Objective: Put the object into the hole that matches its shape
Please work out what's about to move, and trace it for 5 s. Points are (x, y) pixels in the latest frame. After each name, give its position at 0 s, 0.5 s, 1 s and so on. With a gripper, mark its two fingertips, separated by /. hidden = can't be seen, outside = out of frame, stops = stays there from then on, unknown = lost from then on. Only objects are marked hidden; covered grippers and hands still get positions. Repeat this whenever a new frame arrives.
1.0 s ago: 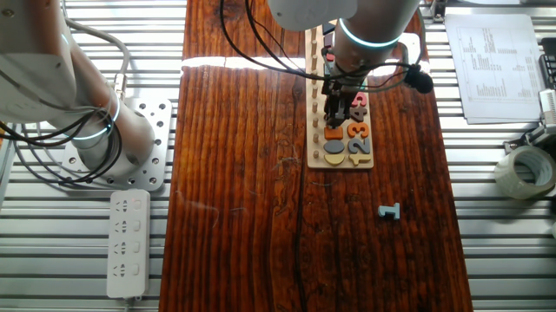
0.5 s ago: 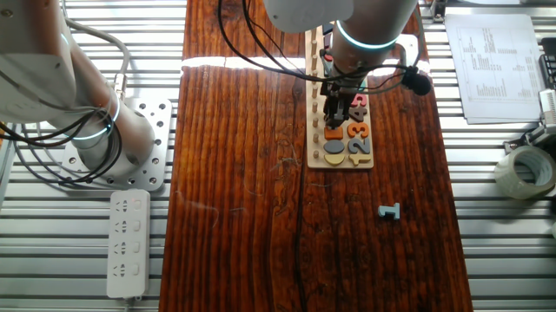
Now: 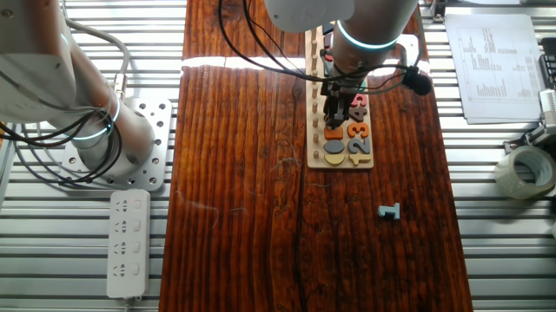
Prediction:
gripper: (330, 112)/(330, 126) (331, 112)/(330, 126) (330, 112)/(330, 126) (331, 112)/(330, 126) (331, 109)/(330, 128) (331, 104)/(330, 126) (330, 112)/(330, 120) (330, 116)/(330, 116) (339, 116)/(339, 116) (349, 122)/(349, 122) (348, 126)/(348, 126)

